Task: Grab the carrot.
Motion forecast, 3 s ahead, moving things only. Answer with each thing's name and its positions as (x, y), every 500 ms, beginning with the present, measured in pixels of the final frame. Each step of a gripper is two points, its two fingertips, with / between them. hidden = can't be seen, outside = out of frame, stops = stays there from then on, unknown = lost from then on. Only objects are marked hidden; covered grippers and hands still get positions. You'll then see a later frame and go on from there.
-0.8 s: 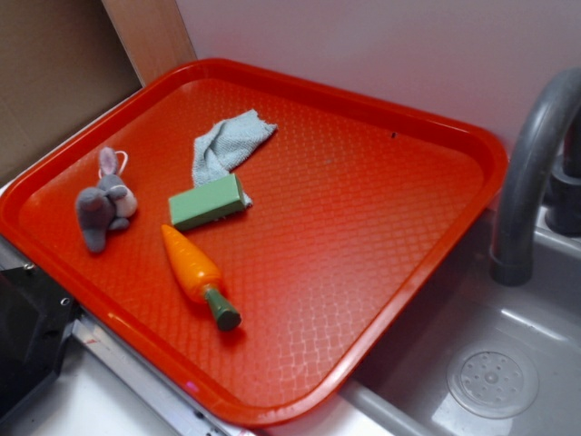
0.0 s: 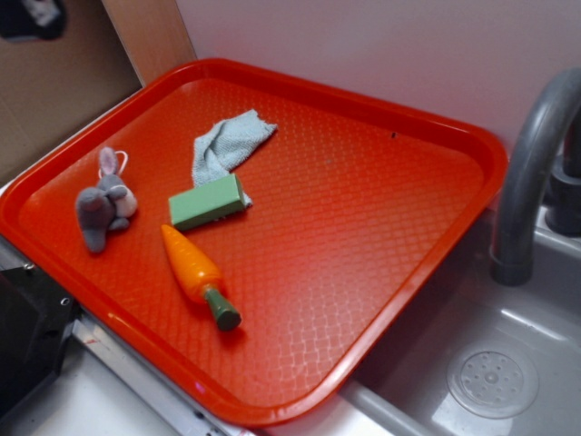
orange toy carrot: (197, 273) (197, 273) (197, 273) (202, 278) (197, 286) (189, 270) (184, 194)
robot's right gripper: outside/(42, 21) (70, 123)/(149, 116) (142, 201)/(213, 191) (168, 249)/(236, 241) (191, 258)/(249, 254) (201, 253)/(241, 255) (219, 164)/(255, 172)

